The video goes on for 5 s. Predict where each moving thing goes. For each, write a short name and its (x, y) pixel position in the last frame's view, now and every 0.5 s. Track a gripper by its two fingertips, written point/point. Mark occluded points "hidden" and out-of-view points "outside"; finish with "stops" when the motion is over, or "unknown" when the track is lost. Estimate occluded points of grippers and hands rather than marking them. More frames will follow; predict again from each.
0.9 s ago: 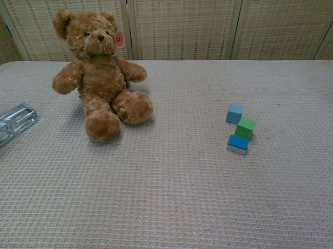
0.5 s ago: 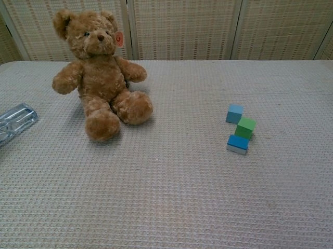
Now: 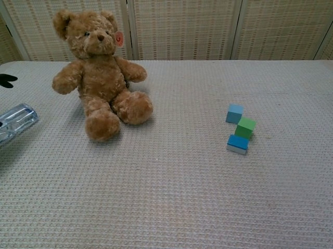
robot gripper: (17, 79)/(2, 124) (50, 71)/(41, 111) (60, 64)/(55, 103) (67, 65)/(66, 94) (65, 68)/(66, 89) (65, 75)/(68, 93) (66, 81)/(70, 98) (67, 75)/(70, 93) (68, 78)/(71, 97) (71, 81)/(73, 100) (68, 63)/(63, 97)

